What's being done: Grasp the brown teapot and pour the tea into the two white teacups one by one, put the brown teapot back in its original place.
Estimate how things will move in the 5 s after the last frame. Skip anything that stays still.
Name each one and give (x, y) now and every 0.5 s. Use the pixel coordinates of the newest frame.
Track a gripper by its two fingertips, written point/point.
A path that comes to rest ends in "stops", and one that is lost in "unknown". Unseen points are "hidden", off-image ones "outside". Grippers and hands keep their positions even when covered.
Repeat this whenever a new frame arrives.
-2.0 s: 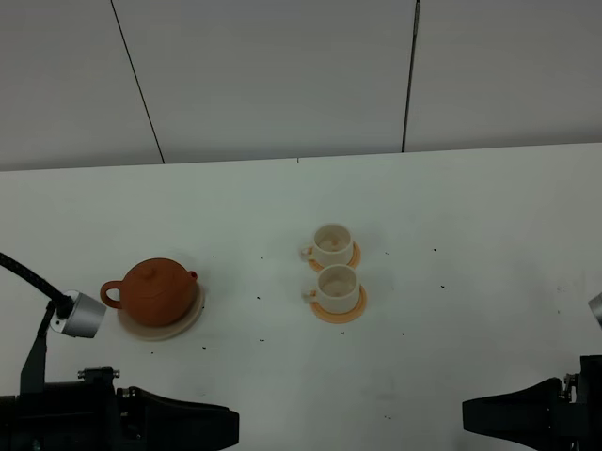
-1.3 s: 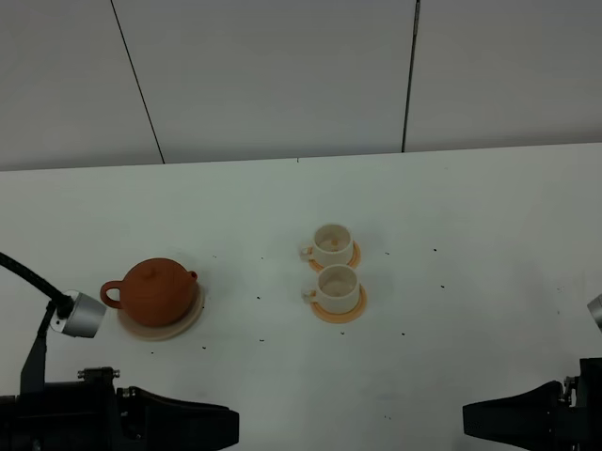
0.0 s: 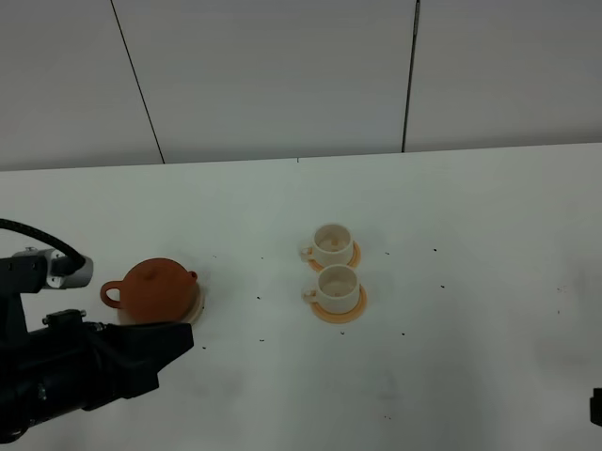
left gripper: (192, 344)/(190, 327) (191, 330)/(189, 313) (191, 316)/(188, 299) (189, 305)/(186, 289) (182, 309)/(182, 292) (176, 312)/(177, 294) (152, 321)/(162, 292) (123, 332)/(145, 289) (109, 333)/(135, 287) (117, 321)/(136, 289) (124, 309)/(137, 290)

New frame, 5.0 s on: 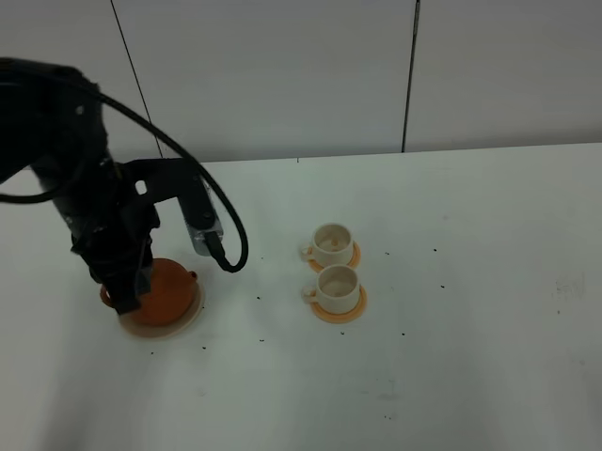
brown teapot: (154, 292) (154, 292) (154, 292) (154, 292) (154, 292) (154, 292) (154, 292) (154, 292) (155, 292) (158, 290) (166, 286)
left gripper: (124, 309)/(137, 290) (113, 292)/(121, 286) (91, 296)/(98, 287) (98, 311)/(105, 297) (97, 311)/(105, 297) (101, 308)/(108, 295) (105, 311)/(111, 296) (108, 316)/(113, 299) (105, 315)/(111, 298) (105, 312)/(112, 296) (113, 304)/(121, 290)

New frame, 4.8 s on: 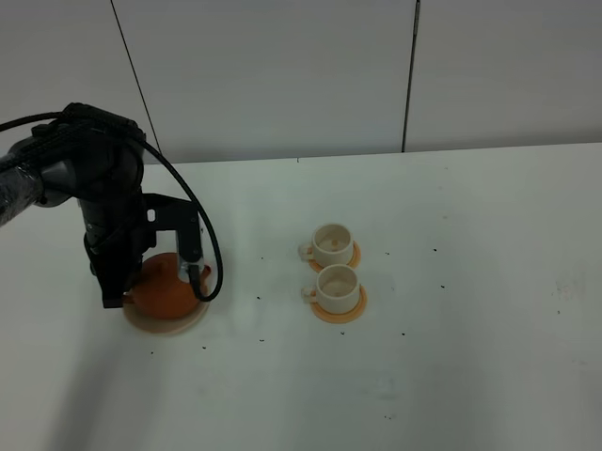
brown teapot: (165, 287) (167, 285) (167, 280) (174, 270) (181, 261) (205, 245) (243, 228) (263, 222) (272, 218) (279, 214) (276, 216)
left gripper: (112, 305)/(119, 291) (115, 303)/(122, 289) (114, 298)/(122, 285) (120, 291)/(130, 278) (126, 284)/(137, 271) (150, 275)/(161, 258) (196, 263)/(204, 242) (224, 256)/(228, 234) (231, 252)/(235, 229) (234, 248)/(240, 225) (226, 247)/(236, 223)

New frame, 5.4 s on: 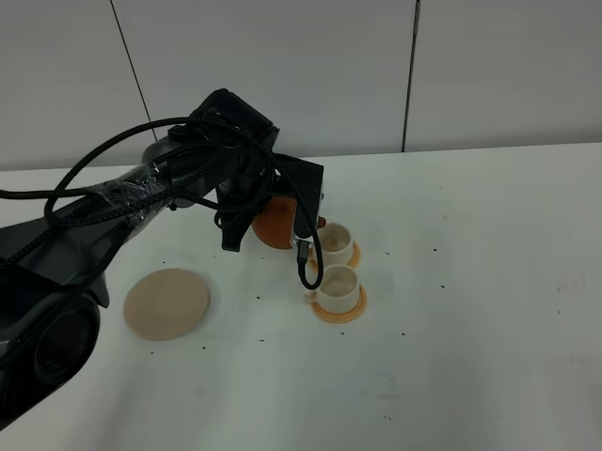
brown teapot: (280, 219) (280, 215) (283, 212) (284, 210) (285, 209) (285, 207) (285, 206) (288, 204) (290, 204) (291, 199) (293, 194)
left gripper: (230, 248)/(240, 224) (227, 242)/(239, 218) (226, 237)/(241, 212) (225, 233)/(243, 207) (224, 229)/(244, 203) (222, 225)/(244, 199) (222, 222)/(245, 197) (226, 220)/(248, 194) (228, 219)/(250, 194) (231, 211)/(253, 187) (235, 204)/(256, 181)

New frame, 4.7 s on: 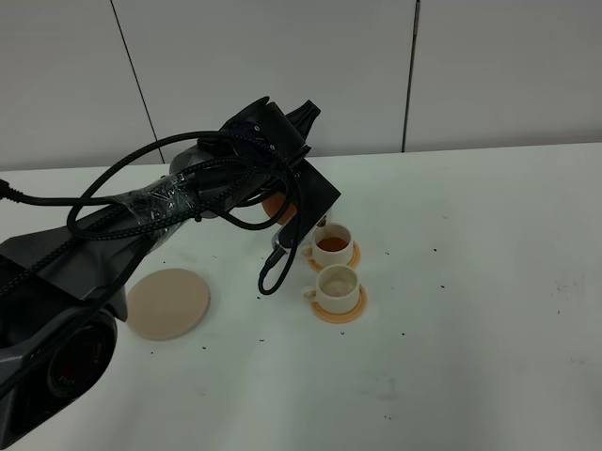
brown teapot: (292, 197) (294, 193) (295, 192) (297, 190) (299, 189) (303, 188) (308, 187) (309, 188) (303, 194) (297, 198) (292, 200)
left gripper: (232, 208)/(254, 184) (236, 202)/(258, 179) (237, 201)/(259, 178) (239, 199)/(261, 176) (241, 197)/(262, 174) (245, 196)/(267, 172) (249, 195)/(271, 171) (250, 195)/(272, 172) (243, 204)/(265, 179) (235, 210)/(258, 186) (229, 215)/(251, 191)

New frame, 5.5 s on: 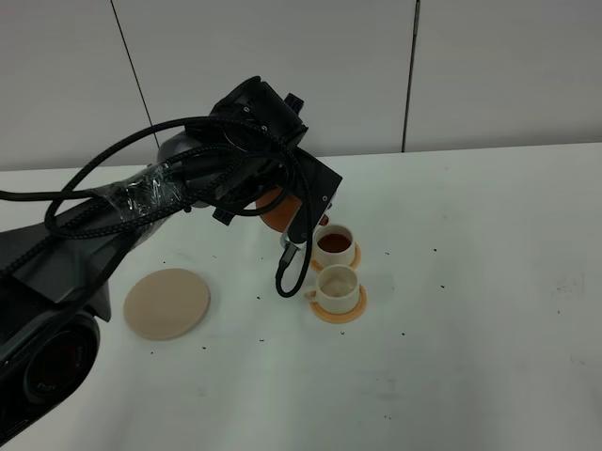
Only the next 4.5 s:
brown teapot: (286, 203) (275, 209) (264, 215) (263, 228) (261, 241) (263, 251) (266, 259) (268, 266) (265, 259) (272, 251)
left gripper: (222, 221)/(245, 196) (222, 233)/(236, 211) (221, 246)/(227, 225) (221, 259)/(226, 238) (220, 271)/(226, 251) (221, 279)/(227, 259) (223, 285)/(229, 265) (224, 290)/(230, 270) (220, 285)/(226, 264) (225, 279)/(233, 256)

